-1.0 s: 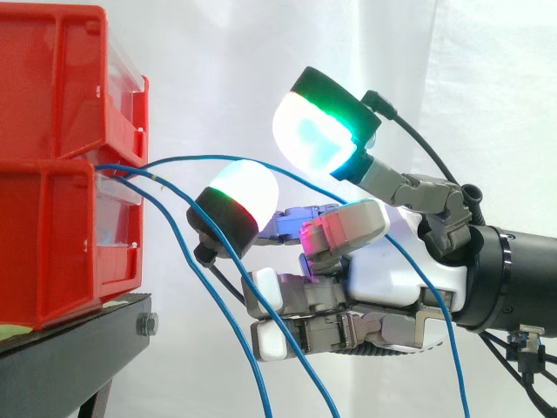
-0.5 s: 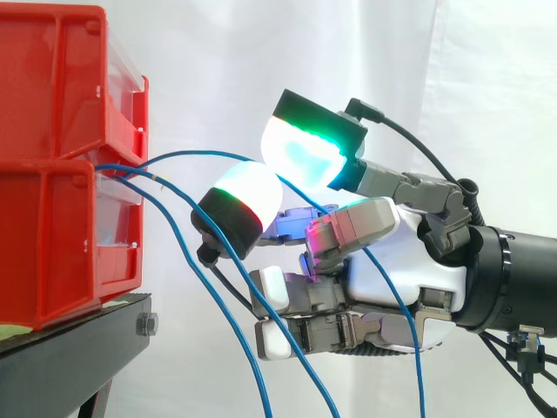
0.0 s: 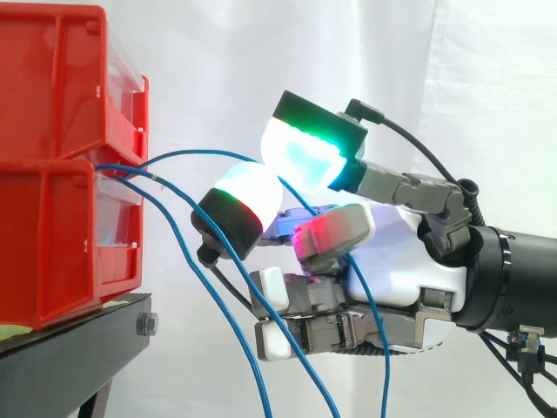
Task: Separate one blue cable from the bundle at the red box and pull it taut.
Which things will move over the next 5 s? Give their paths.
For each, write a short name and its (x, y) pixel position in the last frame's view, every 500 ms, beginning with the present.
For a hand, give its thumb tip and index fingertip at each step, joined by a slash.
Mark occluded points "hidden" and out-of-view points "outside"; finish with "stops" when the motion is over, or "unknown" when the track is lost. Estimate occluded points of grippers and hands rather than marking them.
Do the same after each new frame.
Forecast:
blue cable: (311, 210) (329, 208) (337, 207) (338, 208) (338, 211) (335, 213) (329, 213) (331, 218) (330, 222) (348, 235) (364, 225)
five-fingered robot hand: (278, 172)/(267, 172) (287, 163)/(271, 171) (292, 161)/(275, 171) (289, 164)/(277, 172) (281, 166)/(274, 175) (274, 165)/(270, 176) (268, 161)/(265, 176) (265, 174)/(263, 180) (269, 181)/(264, 185) (322, 218)/(315, 222) (359, 220)/(352, 225)

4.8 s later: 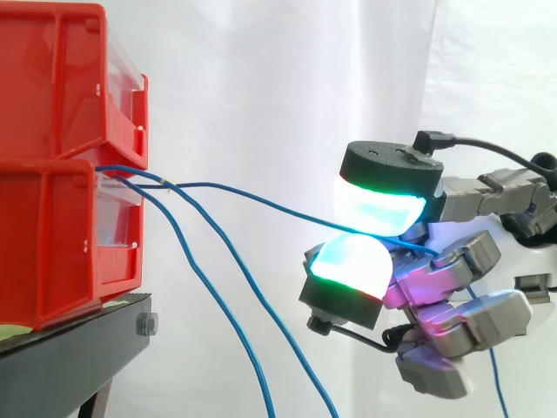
blue cable: (363, 233) (367, 212) (367, 203) (372, 201) (370, 199) stops
five-fingered robot hand: (367, 231)/(359, 236) (348, 203)/(341, 208) (337, 189)/(331, 194) stops

